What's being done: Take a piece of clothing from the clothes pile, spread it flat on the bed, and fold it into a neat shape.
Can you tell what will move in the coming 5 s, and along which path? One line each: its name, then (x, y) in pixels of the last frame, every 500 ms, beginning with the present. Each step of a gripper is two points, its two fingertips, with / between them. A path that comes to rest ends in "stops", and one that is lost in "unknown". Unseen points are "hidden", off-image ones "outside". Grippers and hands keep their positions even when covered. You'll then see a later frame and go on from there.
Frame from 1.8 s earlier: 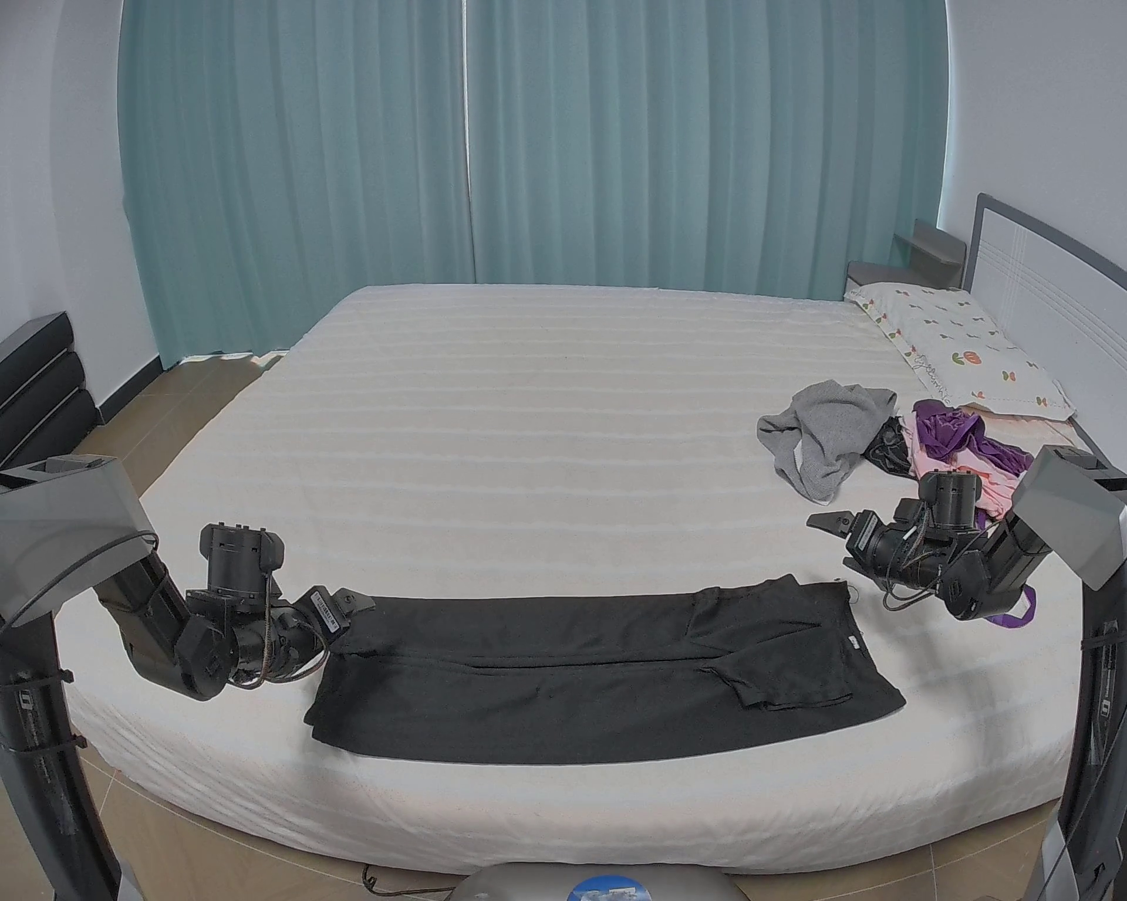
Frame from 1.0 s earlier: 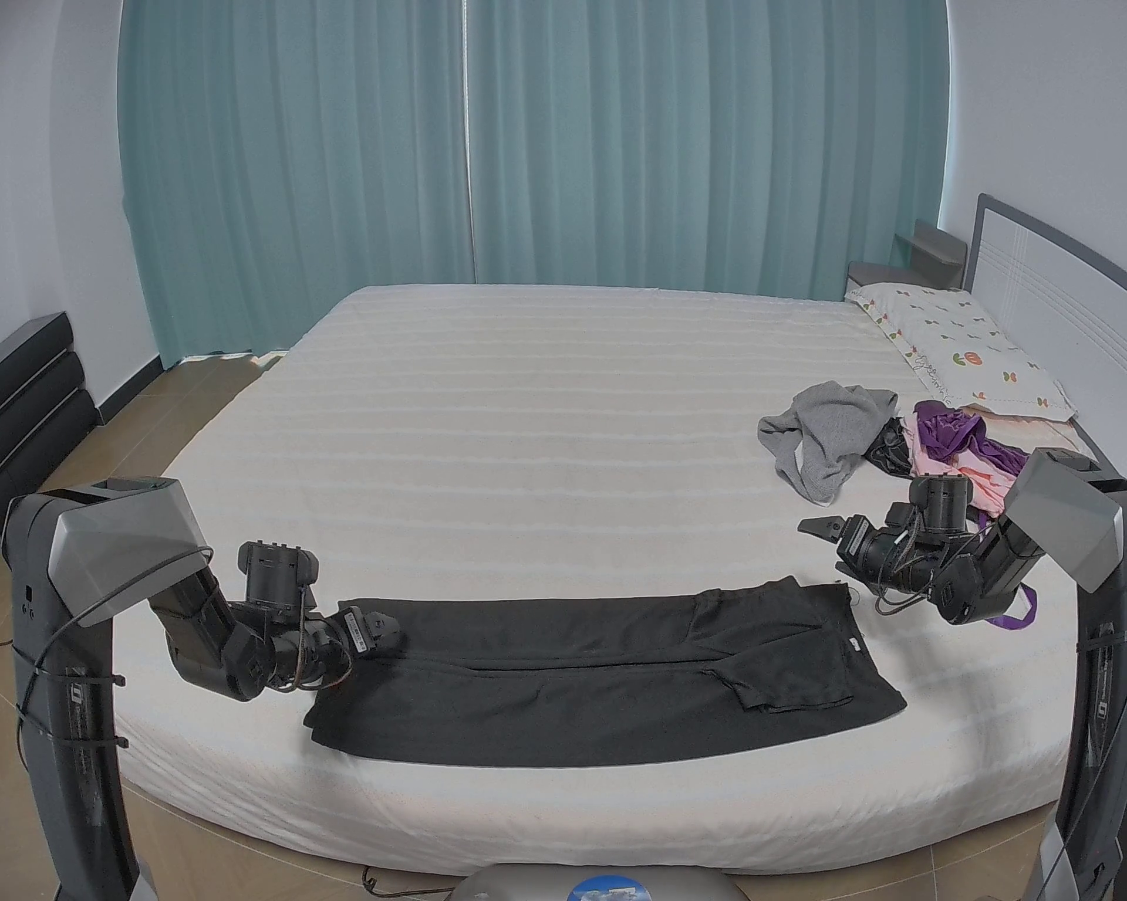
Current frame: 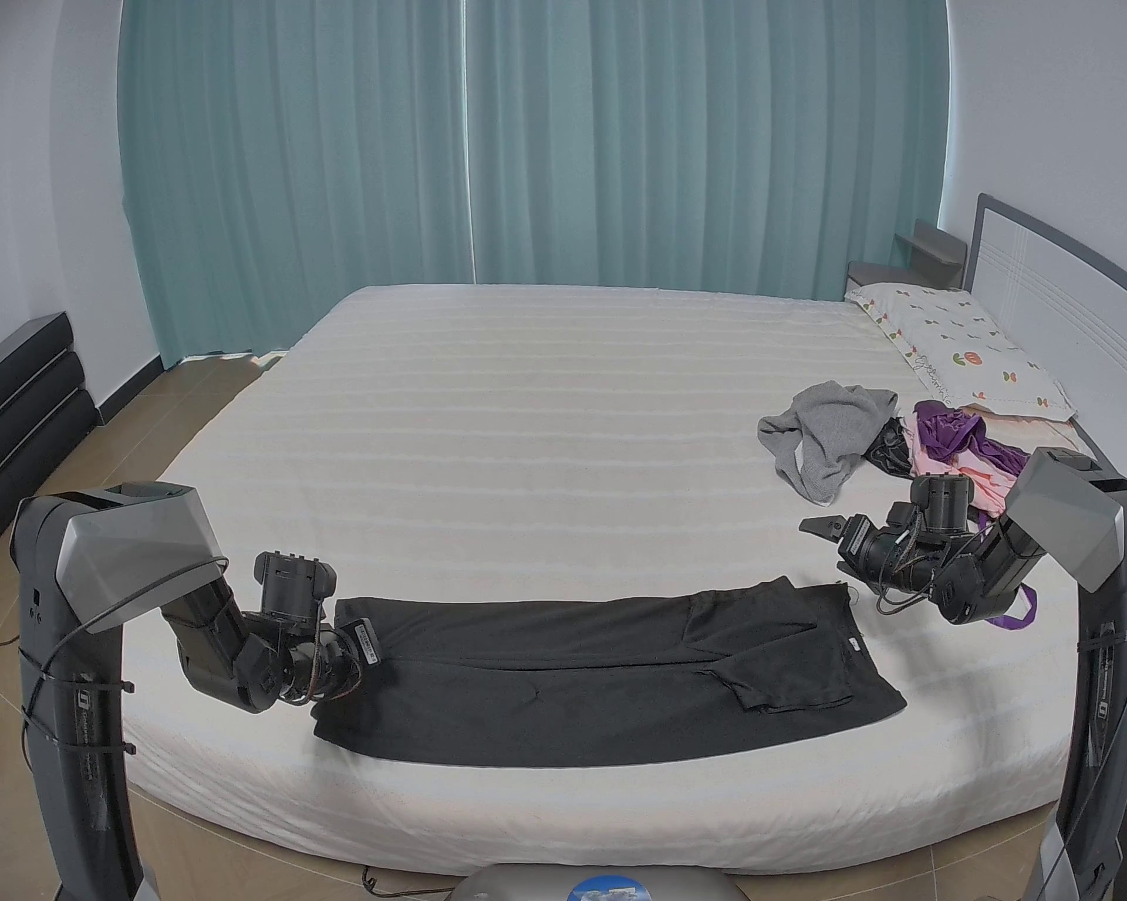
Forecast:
black garment: (604, 676) (603, 666) (603, 657) (595, 649) (562, 648) (523, 649) (489, 651) (485, 659) (491, 662) (498, 662) (511, 662)
robot's left gripper: (361, 653)/(367, 651) (362, 647)/(367, 644) (364, 627)/(369, 624) (370, 603)/(375, 600) (396, 580)/(402, 578) (462, 572)/(469, 570) (519, 579)/(526, 577) (555, 574)/(562, 572) (533, 600)/(615, 573) (421, 634)/(482, 577) (376, 642)/(415, 567)
robot's right gripper: (803, 528)/(839, 566) (803, 527)/(839, 565) (804, 524)/(841, 562) (805, 524)/(841, 563) (804, 524)/(841, 563) (804, 524)/(841, 562) (802, 525)/(839, 563) (799, 527)/(836, 565) (797, 528)/(835, 566) (783, 530)/(824, 567) (706, 569)/(761, 600)

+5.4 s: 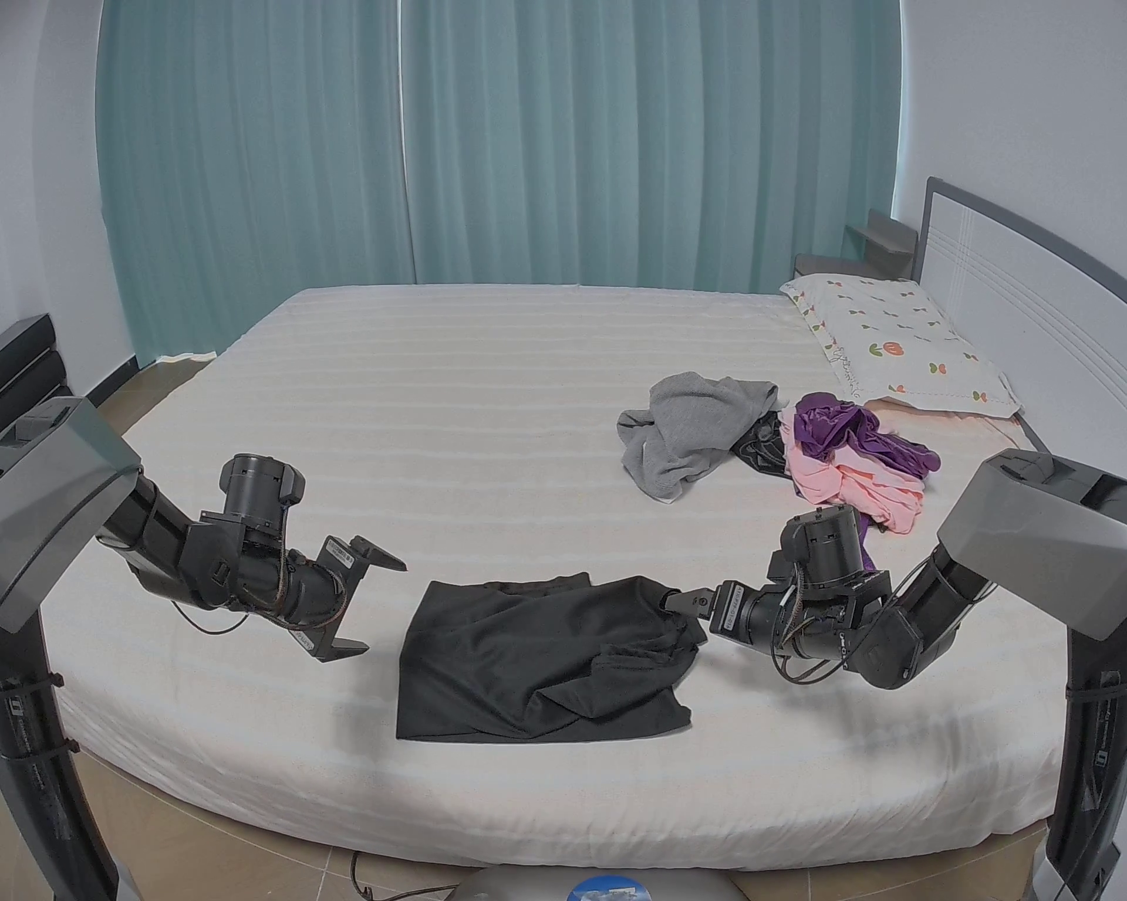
black garment: (546, 662) (606, 666) (666, 670) stops
robot's left gripper: (364, 646)/(400, 570) (363, 647)/(400, 571) (364, 647)/(401, 572) (364, 647)/(401, 573) (363, 647)/(401, 572) (364, 647)/(401, 573) (364, 648)/(401, 574) (364, 648)/(401, 574) (364, 648)/(401, 574) (375, 654)/(415, 579) (382, 663)/(424, 590)
robot's right gripper: (672, 604)/(734, 630) (680, 640)/(746, 656) (719, 654)/(789, 660) (759, 678)/(830, 675) (812, 663)/(877, 666) (764, 667)/(829, 671) (793, 690)/(803, 690) (814, 693)/(827, 694) (786, 618)/(844, 635) (738, 573)/(789, 606) (760, 585)/(767, 589)

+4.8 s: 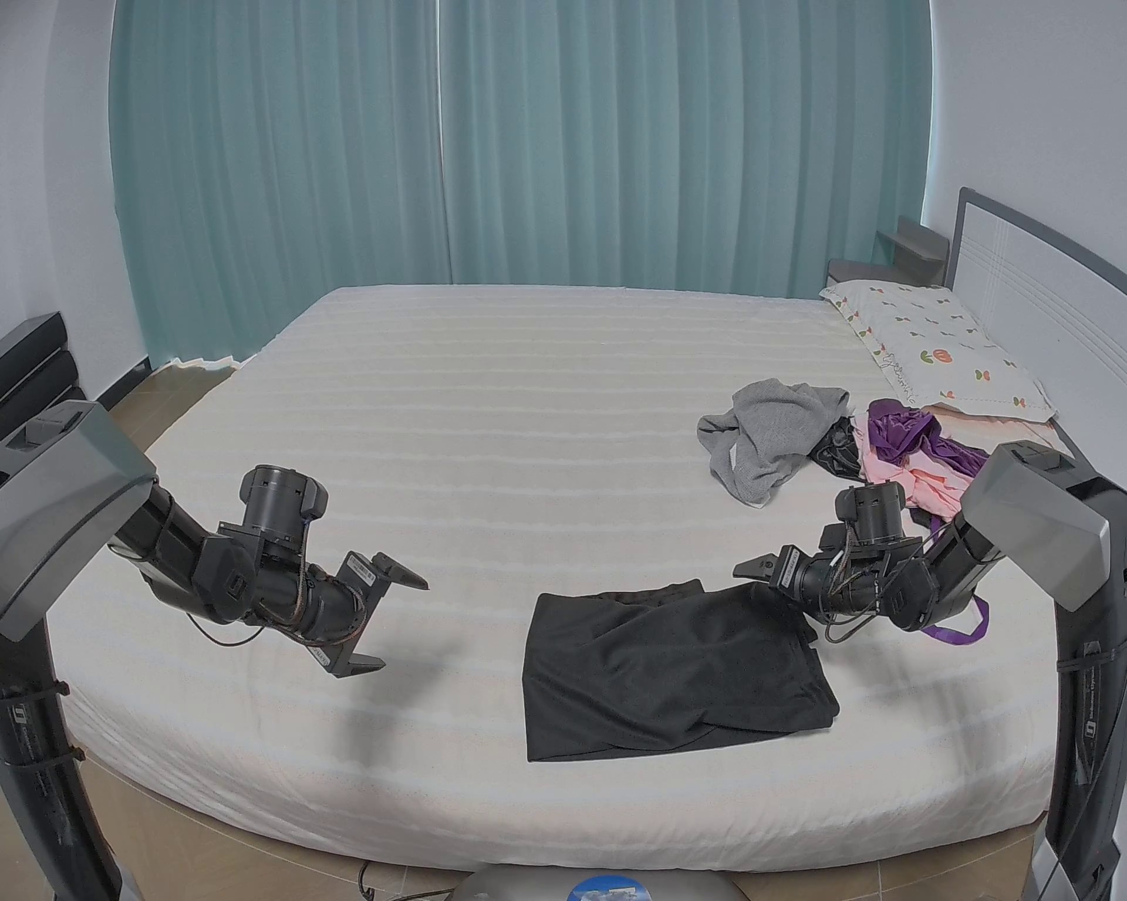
black garment: (671, 670) (673, 667) (674, 668) (676, 669) (671, 632) (666, 597) (667, 595) (670, 595) (672, 604) (673, 616) (676, 628)
robot's left gripper: (382, 662)/(423, 588) (385, 665)/(427, 591) (385, 667)/(430, 597) (390, 672)/(437, 602) stops
robot's right gripper: (737, 573)/(779, 601) (778, 581)/(780, 582) (786, 577)/(795, 583) (768, 585)/(817, 615) (775, 615)/(825, 641) (795, 626)/(803, 630) (814, 631)/(816, 632) (823, 637)/(826, 638) (798, 588)/(844, 619) (780, 546)/(821, 585) (758, 529)/(795, 571)

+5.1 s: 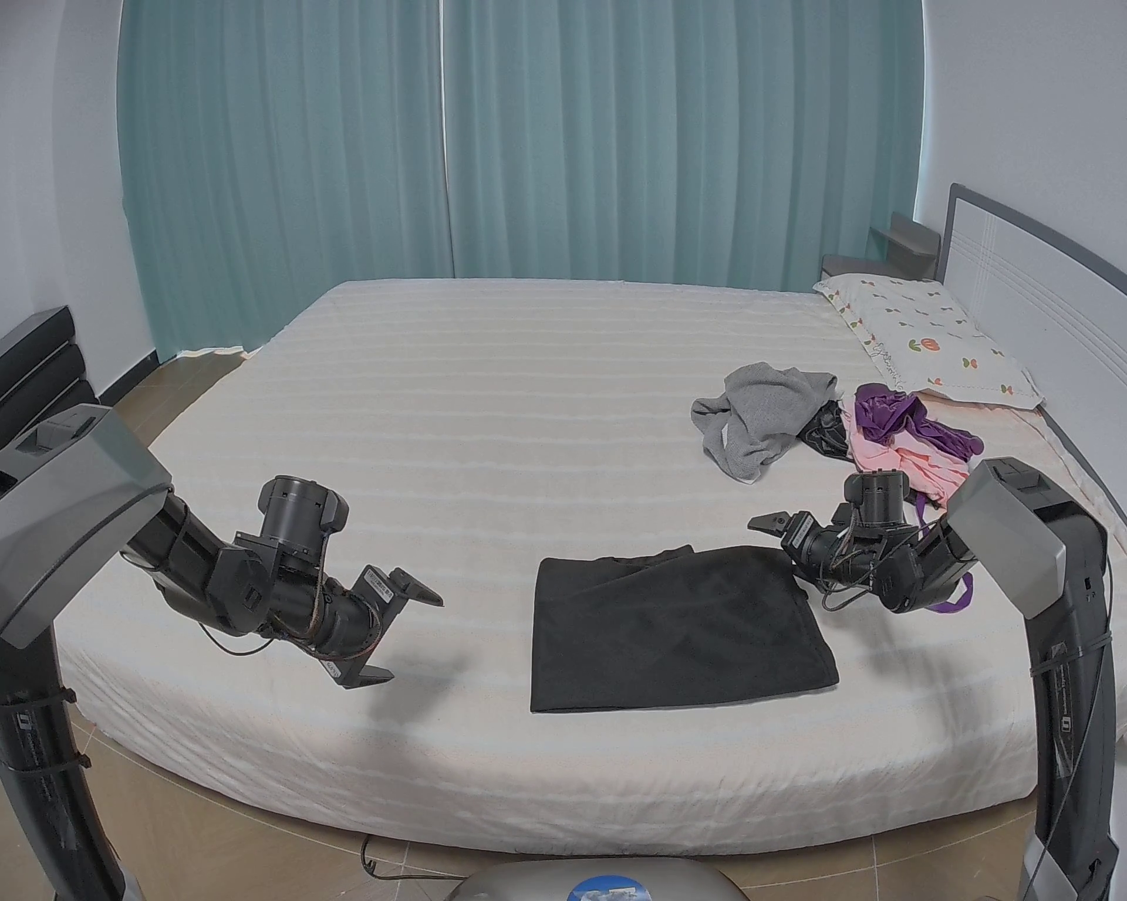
black garment: (676, 630) (676, 628) (680, 628) (680, 630) (667, 631) (646, 633) (600, 640) stops
robot's left gripper: (392, 674)/(439, 605) (392, 675)/(439, 605) (392, 674)/(439, 605) (392, 674)/(439, 605) (397, 670)/(444, 599) (412, 659)/(459, 587) (426, 599)/(476, 538) (442, 597)/(493, 545) (467, 581)/(470, 578) stops
robot's right gripper: (753, 526)/(790, 568) (780, 548)/(782, 550) (793, 549)/(795, 551) (794, 551)/(796, 553) (785, 524)/(822, 568) (780, 528)/(818, 572) (752, 543)/(794, 585) (728, 545)/(772, 586) (723, 541)/(766, 581) (704, 535)/(748, 572) (728, 547)/(731, 549)

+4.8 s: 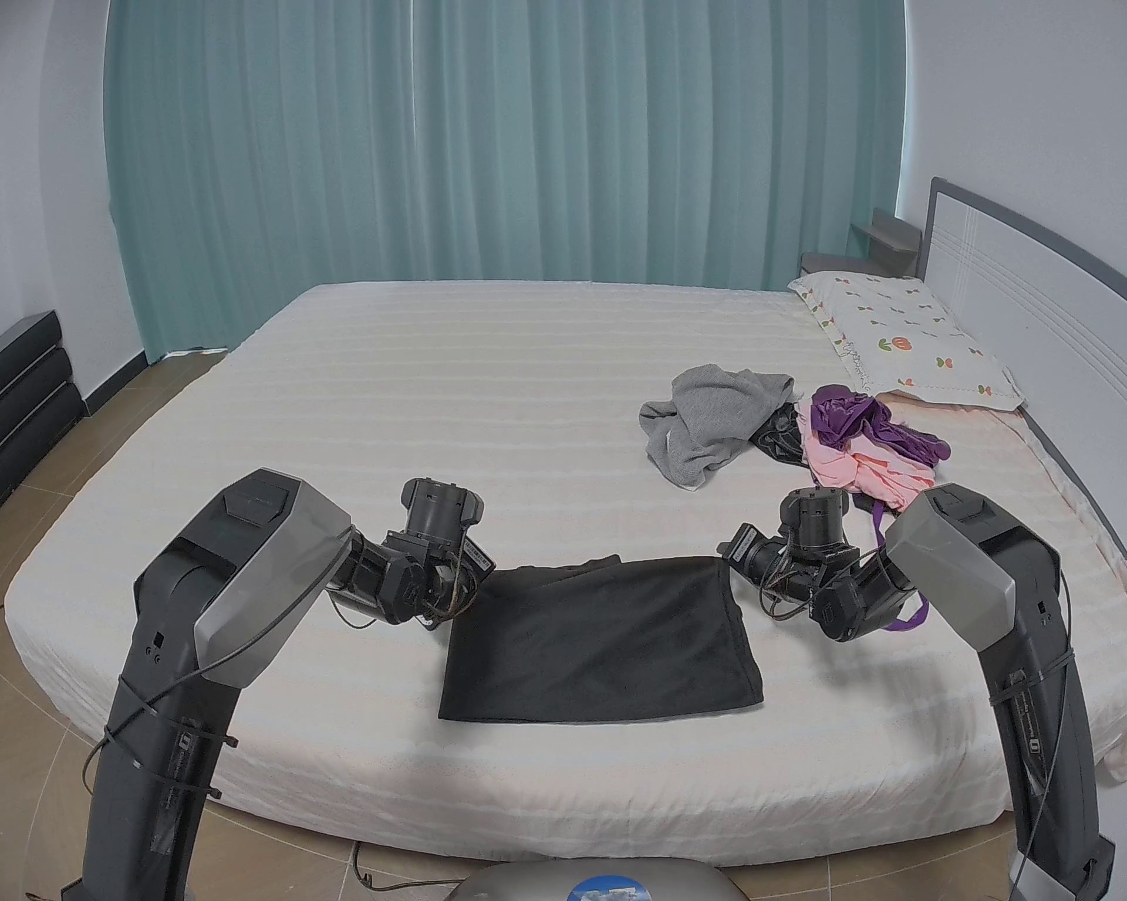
robot's left gripper: (463, 584)/(467, 581) (460, 580)/(463, 577) (460, 580)/(463, 577) (460, 581)/(464, 578) (459, 578)/(462, 575) (457, 582)/(463, 576) (435, 610)/(482, 554) (450, 641)/(507, 600) (452, 646)/(513, 612) (472, 634)/(488, 625) (474, 625)/(478, 622)
robot's right gripper: (722, 549)/(728, 555) (741, 535)/(743, 538) (703, 534)/(745, 573) (719, 558)/(722, 560) (738, 547)/(740, 549) (733, 551)/(741, 559) (731, 527)/(771, 568) (736, 538)/(778, 576) (733, 544)/(775, 581) stops

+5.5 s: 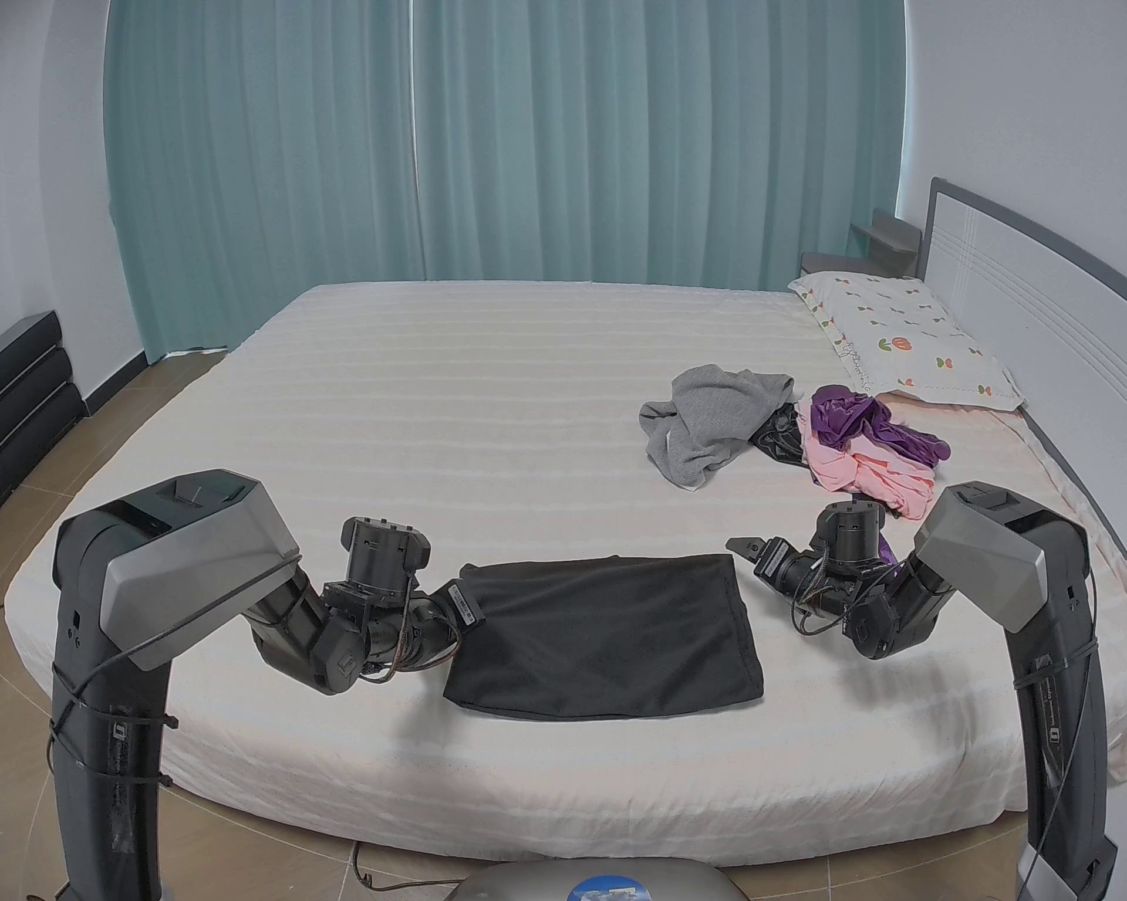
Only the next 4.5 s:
robot's left gripper: (474, 621)/(478, 618) (470, 615)/(474, 612) (467, 615)/(472, 612) (464, 616)/(468, 613) (458, 621)/(462, 618) (456, 626)/(460, 623) (453, 634)/(457, 631) (427, 655)/(486, 613) (422, 653)/(480, 609) (358, 614)/(410, 557)
robot's right gripper: (731, 546)/(774, 583) (731, 546)/(774, 583) (732, 546)/(774, 583) (731, 546)/(774, 583) (731, 546)/(774, 583) (731, 546)/(774, 583) (731, 546)/(774, 583) (731, 546)/(774, 583) (730, 548)/(773, 585) (738, 525)/(785, 562)

